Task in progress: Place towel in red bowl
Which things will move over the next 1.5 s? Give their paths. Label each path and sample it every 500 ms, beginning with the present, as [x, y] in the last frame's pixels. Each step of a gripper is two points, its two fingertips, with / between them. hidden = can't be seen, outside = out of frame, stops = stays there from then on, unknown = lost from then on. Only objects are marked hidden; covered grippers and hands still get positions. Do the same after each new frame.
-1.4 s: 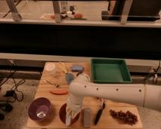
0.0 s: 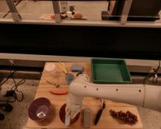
robot gripper: [67, 117]/[71, 118] [63, 113]/[77, 122] [60, 110]/[80, 124] [60, 110]/[80, 124]

